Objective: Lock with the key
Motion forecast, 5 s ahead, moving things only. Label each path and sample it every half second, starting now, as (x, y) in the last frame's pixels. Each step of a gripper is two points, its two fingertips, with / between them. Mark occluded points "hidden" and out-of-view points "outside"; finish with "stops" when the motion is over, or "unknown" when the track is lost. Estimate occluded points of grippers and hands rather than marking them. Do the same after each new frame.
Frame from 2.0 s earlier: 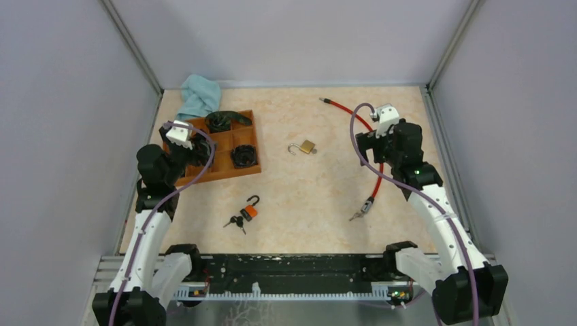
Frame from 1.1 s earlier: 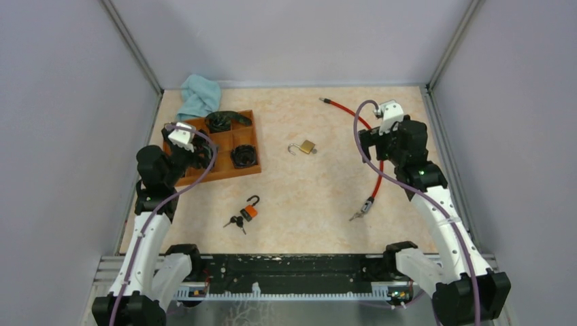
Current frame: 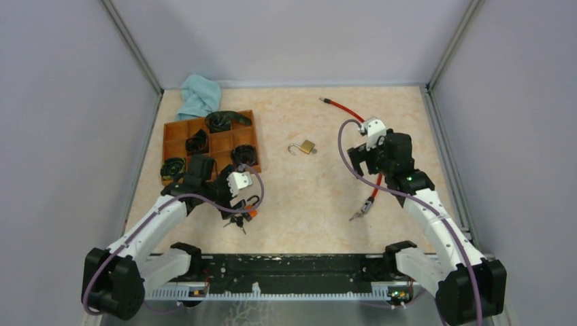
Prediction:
orange padlock: (251, 209) (251, 209) hidden hidden hidden hidden (282, 186) stops
black-headed keys: (236, 223) (236, 223) (236, 223) (236, 221) (235, 218) (246, 210) (262, 200) (265, 198) stops
robot's left gripper: (236, 187)/(244, 210) (242, 205)/(249, 226) (241, 205)/(248, 222) (240, 196)/(248, 216) (245, 201)/(252, 216) (251, 206)/(254, 217) (277, 185)/(277, 197) stops
robot's right gripper: (353, 162)/(378, 149) (354, 163)/(379, 149) (354, 164)/(379, 151) (354, 164)/(379, 151) (354, 165)/(379, 151) (346, 167)/(367, 150) (314, 185)/(317, 162) (300, 185)/(300, 172) (296, 186)/(295, 179) (293, 183)/(293, 180) (293, 180)/(293, 179)

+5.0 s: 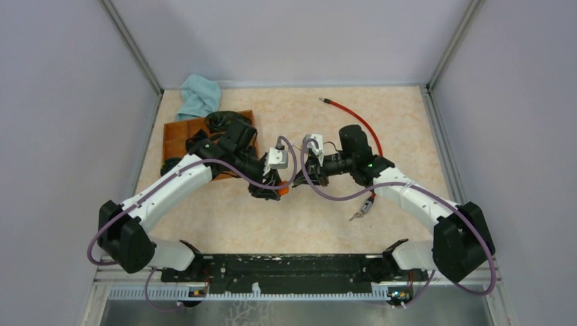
orange padlock: (286, 187) (286, 178) (290, 170) stops
black-headed keys: (268, 197) (269, 186) hidden (273, 172) (272, 175) (273, 174) hidden (272, 174) (272, 173) (271, 172) hidden
robot's left gripper: (282, 186)/(281, 198) (281, 172)/(280, 195) (281, 158)/(282, 179) (285, 158)/(284, 175) (288, 161)/(287, 176) (289, 161)/(288, 174) (290, 164)/(288, 178) (290, 162)/(288, 174) (289, 166)/(288, 172) stops
robot's right gripper: (293, 180)/(293, 179) (292, 175)/(292, 174) (297, 165)/(297, 164) (301, 159)/(301, 158) (301, 160)/(301, 159) (301, 160)/(301, 159) (300, 162)/(301, 161) (300, 162)/(300, 161) (300, 161)/(300, 160) (300, 166)/(301, 150) (304, 173)/(304, 166)

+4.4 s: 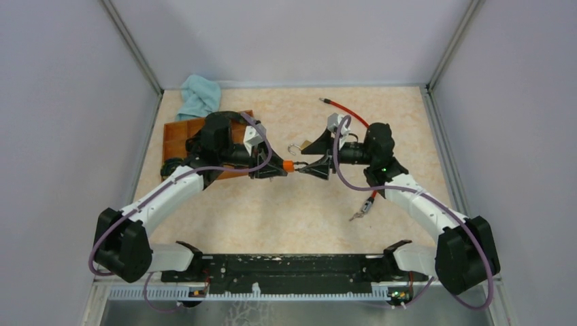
orange padlock: (293, 166) (292, 167) (291, 168) (290, 168) (288, 169) (287, 168) (287, 168) (287, 172) (288, 175) stops
robot's right gripper: (299, 167)/(301, 151) (304, 173)/(304, 164) (301, 173)/(301, 168) (298, 171)/(298, 170) (295, 171)/(295, 170) (292, 170)/(292, 169) (292, 170)/(292, 169) (291, 174)/(291, 174) (289, 181)/(289, 180) (289, 187)/(289, 186) (294, 181)/(294, 180)

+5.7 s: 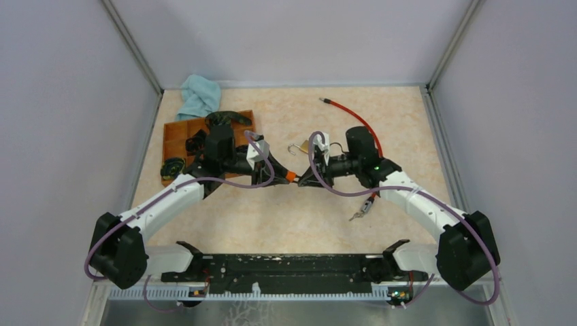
orange padlock: (293, 177) (292, 179) (292, 180) (293, 181) (294, 181) (294, 182) (295, 185) (293, 183) (289, 175) (287, 169) (288, 166)
robot's left gripper: (290, 174)/(289, 181) (290, 176)/(290, 183) (291, 178)/(290, 184) (291, 180)/(291, 186) (293, 180)/(292, 186) (294, 183)/(294, 189) (296, 190)/(295, 195) (298, 186)/(297, 192) (290, 174)/(290, 181) (288, 167)/(288, 174) (289, 166)/(289, 173)
robot's right gripper: (297, 182)/(297, 181) (297, 183)/(297, 182) (297, 184)/(297, 183) (297, 185)/(297, 185) (298, 185)/(298, 185) (299, 186)/(299, 186) (296, 184)/(296, 184) (288, 172)/(288, 171) (295, 166)/(295, 165) (296, 162)/(296, 161) (296, 161)/(296, 161)

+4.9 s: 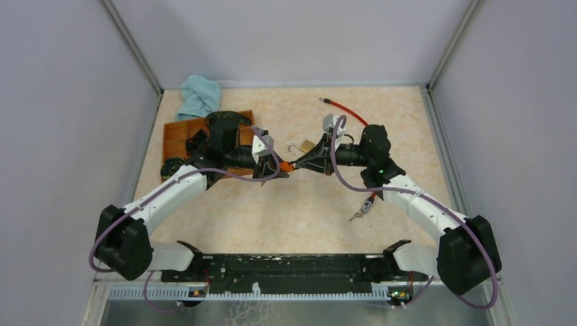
orange padlock: (288, 167) (287, 165) (285, 166) (283, 169) (282, 172) (282, 164) (281, 153) (280, 147) (280, 148) (282, 150) (285, 152)
black-headed keys: (266, 176) (266, 175) (262, 174) (262, 174) (265, 177) (264, 169) (261, 155) (261, 150) hidden hidden (266, 162)
robot's left gripper: (288, 167)/(288, 173) (288, 166)/(288, 173) (284, 167)/(284, 173) (280, 171)/(280, 178) (282, 174)/(281, 180) (282, 174)/(281, 180) (267, 142)/(270, 162) (272, 146)/(272, 157) (276, 148)/(276, 156) (279, 152)/(279, 157) (284, 154)/(284, 159)
robot's right gripper: (296, 162)/(296, 161) (294, 161)/(294, 160) (297, 168)/(298, 160) (298, 171)/(299, 159) (291, 176)/(291, 170) (289, 171)/(289, 170) (290, 152)/(290, 151) (287, 147)/(288, 146) (287, 149)/(287, 148) stops

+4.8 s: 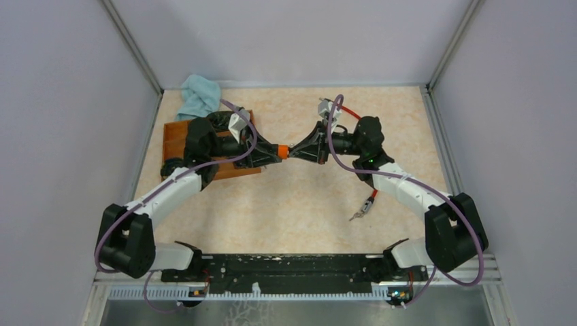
orange padlock: (285, 151) (286, 153) (287, 156) (288, 164) (289, 167) (291, 168) (300, 161) (297, 165) (280, 177) (270, 181) (269, 181)
black-headed keys: (266, 162) hidden hidden (269, 173) (270, 175) (272, 175) (267, 173) (253, 180) (243, 188) (239, 193) (241, 197)
robot's left gripper: (283, 154)/(283, 159) (285, 155)/(285, 160) (285, 158)/(285, 163) (284, 154)/(284, 169) (281, 162)/(280, 172) (280, 170)/(280, 170) (274, 171)/(274, 171) (258, 177)/(258, 177) (248, 186)/(248, 186) (243, 187)/(243, 187) (246, 195)/(246, 195)
robot's right gripper: (287, 152)/(287, 151) (287, 153)/(287, 152) (289, 156)/(289, 156) (291, 163)/(291, 163) (294, 166)/(294, 165) (295, 166)/(295, 165) (306, 159)/(306, 158) (305, 161)/(305, 160) (283, 172)/(283, 172) (269, 180)/(270, 179) (270, 181)/(276, 174)

